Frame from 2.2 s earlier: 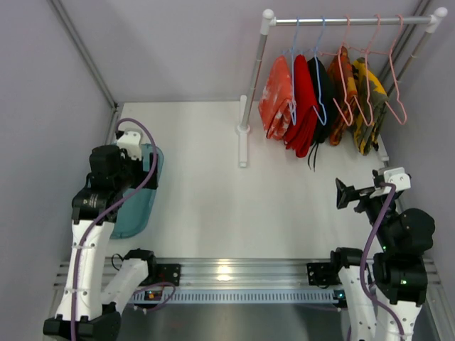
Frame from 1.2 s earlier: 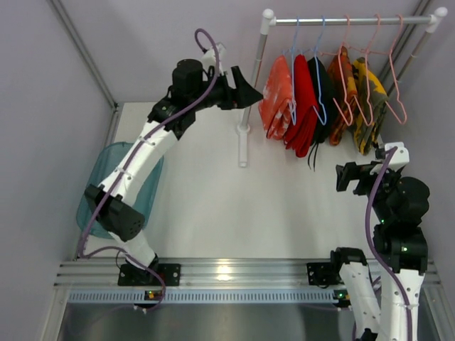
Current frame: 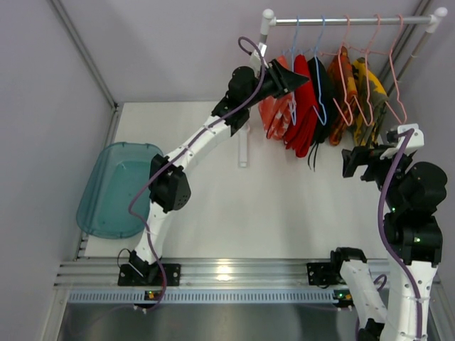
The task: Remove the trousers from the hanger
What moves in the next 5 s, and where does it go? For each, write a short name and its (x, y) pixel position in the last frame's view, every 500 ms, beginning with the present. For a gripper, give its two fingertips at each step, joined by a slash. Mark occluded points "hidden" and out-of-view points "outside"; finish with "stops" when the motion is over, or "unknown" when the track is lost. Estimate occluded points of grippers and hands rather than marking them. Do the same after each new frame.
orange-and-white tie-dye trousers: (276, 99) (277, 96) (279, 92) (280, 80) (277, 83) (269, 119) (279, 148) (283, 158) (281, 160) (277, 160) (276, 159)
light blue wire hanger: (291, 73) (294, 74) (295, 74) (294, 68) (288, 73) (276, 104) (274, 137) (273, 138) (270, 138) (267, 138) (273, 142)
robot's left gripper: (303, 80)/(307, 78) (305, 76)/(305, 75) (308, 78)/(308, 78) (307, 72)/(307, 72) (300, 69)/(300, 69) (287, 110)/(287, 110) (279, 146)/(279, 146) (276, 140)/(276, 140) (272, 143)/(272, 143) (272, 141)/(272, 141) (237, 134)/(252, 143)
robot's right gripper: (344, 149)/(378, 145) (345, 150)/(379, 146) (342, 151)/(376, 146) (341, 151)/(375, 147) (339, 150)/(372, 145) (325, 145)/(348, 142) (321, 133)/(326, 138) (289, 129)/(290, 136) (269, 117)/(270, 123) (252, 116)/(253, 117) (258, 122)/(259, 123)

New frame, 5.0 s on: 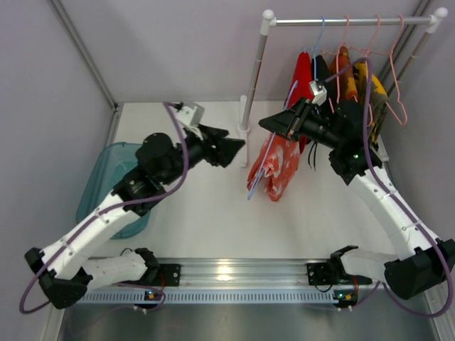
orange-and-white tie-dye trousers: (276, 158) (270, 145) (274, 140) (271, 138) (269, 134) (268, 129) (264, 135) (262, 142) (245, 114) (158, 105) (80, 164)
light blue wire hanger: (273, 142) (278, 141) (280, 135) (278, 134) (277, 133) (277, 133) (280, 136) (283, 149) (283, 163) (279, 170) (273, 173)
robot's left gripper: (228, 131)/(244, 140) (204, 165)/(224, 182) (237, 158)/(257, 177) (242, 149)/(264, 166) (245, 142)/(266, 157) (245, 138)/(263, 150) (250, 139)/(251, 140) (245, 124)/(246, 124) (247, 87)/(248, 87) (139, 48)/(140, 47) (29, 147)/(29, 146)
robot's right gripper: (260, 122)/(260, 123) (262, 119)/(262, 120) (263, 112)/(263, 113) (261, 112)/(261, 113) (258, 112)/(258, 112) (258, 112)/(258, 113) (267, 120)/(267, 120) (273, 138)/(274, 138) (273, 156)/(273, 156) (273, 163)/(273, 163) (271, 162)/(271, 162)

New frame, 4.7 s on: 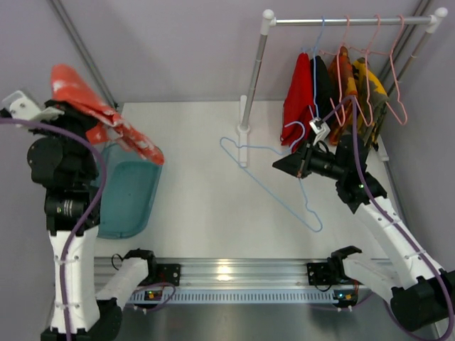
orange-and-white tie-dye trousers: (96, 117) (66, 203) (77, 198) (120, 188) (133, 187) stops
light blue wire hanger: (275, 173) (272, 173) (271, 171) (272, 170) (273, 169) (284, 170) (308, 153) (305, 105) (296, 77) (289, 69) (282, 63)
robot's left gripper: (67, 91)/(69, 91) (27, 177)/(28, 176) (51, 174)/(52, 173) (100, 167)/(101, 166) (117, 176)/(136, 167) (120, 165)/(146, 160) (127, 153)/(151, 148) (124, 143)/(147, 138) (125, 142)/(147, 135) (126, 144)/(148, 137) (126, 146)/(148, 139)
robot's right gripper: (273, 164)/(273, 164) (269, 164)/(269, 164) (267, 163)/(267, 163) (268, 163)/(268, 163) (270, 162)/(270, 162) (282, 160)/(282, 160) (304, 138)/(304, 138) (300, 91)/(300, 91) (286, 60)/(286, 60) (278, 55)/(278, 55) (275, 55)/(275, 55)

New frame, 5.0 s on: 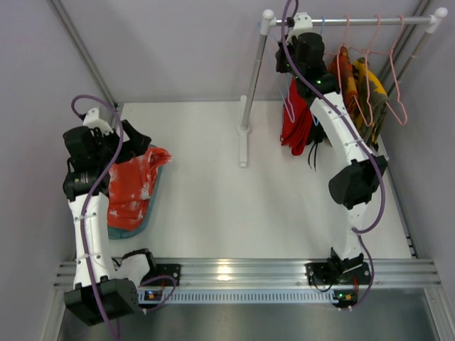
light blue wire hanger: (282, 63) (287, 70) (286, 72) (285, 71) (287, 71) (284, 72) (286, 71) (283, 72) stops
red trousers: (299, 106) (299, 106) (299, 106) (299, 106) (299, 106) (299, 106) (299, 108) (299, 108) (299, 110) (301, 112) (307, 109)
light blue wire hanger: (313, 75) (313, 75) (313, 75) (313, 75) (313, 75) (313, 75) (316, 75) (316, 75) (316, 74) (318, 70) (327, 72)
robot's right gripper: (275, 55)/(275, 55) (270, 66)/(283, 63) (283, 81)/(308, 75) (323, 77)/(336, 77) (306, 76)/(315, 76) (300, 78)/(303, 80) (305, 71)/(306, 72) (301, 77)/(301, 78) (300, 72)/(300, 72) (303, 66)/(303, 66) (312, 70)/(312, 70)

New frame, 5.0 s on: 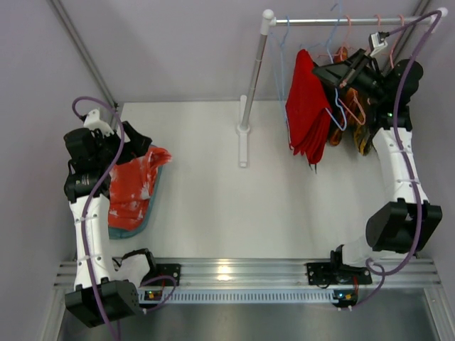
light blue wire hanger: (282, 72) (285, 72) (280, 71) (278, 71) (279, 70) (283, 71) (289, 64) (293, 65) (293, 66) (289, 69) (288, 70)
red trousers: (308, 109) (308, 138) (299, 177) (286, 177) (262, 148) (236, 130) (237, 111) (215, 114) (217, 115) (215, 114) (212, 115)
light blue wire hanger: (328, 72) (331, 111) (328, 155) (311, 153) (271, 119) (242, 91) (232, 68) (216, 73) (213, 73) stops
robot's left gripper: (127, 147)/(149, 139) (128, 143)/(151, 140) (132, 150)/(156, 148) (134, 154)/(158, 154) (128, 150)/(154, 150) (128, 135)/(154, 136) (164, 124)/(190, 134) (193, 120)/(217, 130) (193, 116)/(212, 120) (195, 117)/(213, 121) (195, 118)/(216, 122)
robot's right gripper: (312, 71)/(312, 71) (317, 108)/(317, 108) (313, 165)/(313, 165) (306, 155)/(306, 155) (255, 127)/(255, 127) (224, 92)/(224, 92) (211, 68)/(211, 68) (197, 73)/(197, 73) (192, 75)/(192, 75) (192, 74)/(192, 74) (189, 77)/(189, 77)

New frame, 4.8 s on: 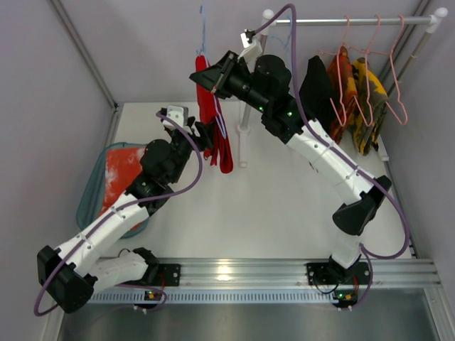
red trousers: (213, 115) (210, 116) (213, 116) (219, 116) (218, 114) (209, 116) (205, 119) (195, 104) (142, 85) (74, 123) (62, 182)
light blue wire hanger: (210, 74) (209, 76) (209, 77) (209, 79) (207, 78) (215, 81) (218, 85) (220, 97) (229, 107) (234, 111) (230, 112)
robot's left gripper: (193, 117)/(213, 121) (190, 119)/(213, 121) (188, 113)/(211, 114) (189, 109)/(217, 114) (199, 109)/(212, 110) (199, 111)/(202, 111) (192, 109)/(195, 109) (186, 85)/(189, 86) (114, 39)/(118, 38) (31, 101)/(34, 99) (25, 181)/(28, 178)
robot's right gripper: (189, 77)/(189, 77) (188, 78)/(188, 78) (186, 81)/(186, 81) (183, 82)/(183, 82) (182, 79)/(182, 79) (192, 80)/(192, 80) (215, 85)/(215, 85) (223, 99)/(223, 99) (226, 114)/(226, 114) (222, 114)/(222, 114) (219, 115)/(219, 115)

